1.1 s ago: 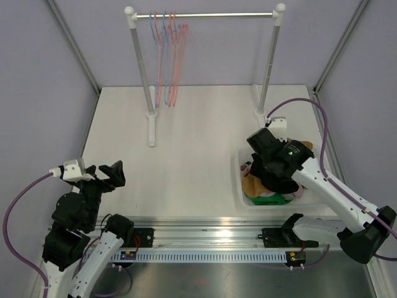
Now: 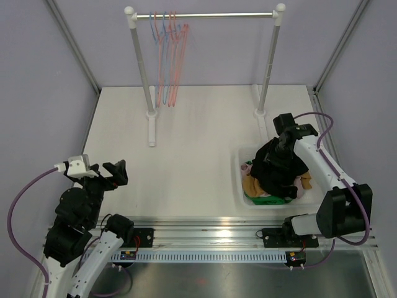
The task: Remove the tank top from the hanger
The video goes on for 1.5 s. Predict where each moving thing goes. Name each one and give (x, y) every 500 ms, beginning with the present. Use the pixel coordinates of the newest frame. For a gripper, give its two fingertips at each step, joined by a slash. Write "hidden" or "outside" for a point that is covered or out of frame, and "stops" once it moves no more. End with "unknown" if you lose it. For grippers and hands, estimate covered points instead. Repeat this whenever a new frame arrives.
robot's left gripper: (98, 164)/(123, 160) (92, 161)/(118, 156) (82, 164)/(111, 158) (81, 170)/(110, 165)
robot's right gripper: (266, 167)/(276, 172) (284, 140)/(309, 150) (302, 149)/(332, 153) (303, 163)/(332, 165)

